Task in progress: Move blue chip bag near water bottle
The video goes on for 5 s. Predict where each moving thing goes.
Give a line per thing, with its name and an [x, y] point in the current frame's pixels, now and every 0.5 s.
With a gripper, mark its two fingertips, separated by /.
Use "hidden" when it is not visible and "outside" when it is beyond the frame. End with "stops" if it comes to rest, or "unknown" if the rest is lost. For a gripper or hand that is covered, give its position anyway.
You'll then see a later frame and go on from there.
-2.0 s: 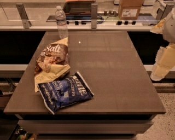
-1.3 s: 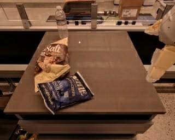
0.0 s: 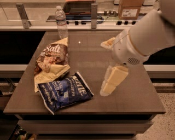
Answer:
blue chip bag: [65, 92] [65, 92] [65, 92] [65, 92] [65, 92] [65, 92] [65, 92] [65, 93] [64, 95] [63, 96] [62, 97]
robot gripper: [103, 94]/[101, 45] [94, 98]/[92, 49] [91, 100]/[87, 52] [88, 102]/[83, 56] [85, 104]/[81, 61] [81, 109]/[76, 65] [77, 114]/[71, 68] [71, 115]/[67, 73] [66, 112]/[65, 79] [62, 109]/[63, 85] [62, 107]/[63, 90]

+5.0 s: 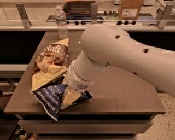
blue chip bag: [62, 97] [65, 94] [71, 84] [80, 70] [89, 56] [91, 41] [89, 31] [86, 31] [84, 32] [82, 34] [83, 37]
robot gripper: [62, 107]/[63, 90] [64, 104]/[66, 88] [70, 93]/[72, 79] [78, 79]/[80, 66] [86, 64]/[88, 54] [89, 50]/[90, 41] [86, 39]/[87, 32] [85, 39]/[86, 32] [83, 39]/[84, 33] [82, 40]/[83, 34] [82, 42]/[83, 37]

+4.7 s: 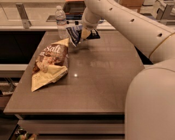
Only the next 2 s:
blue chip bag: [83, 34] [83, 38] stops
robot gripper: [82, 40]/[83, 35] [83, 43]/[83, 38] [83, 44]/[84, 39] [83, 45]/[84, 39] [83, 45]/[83, 37]

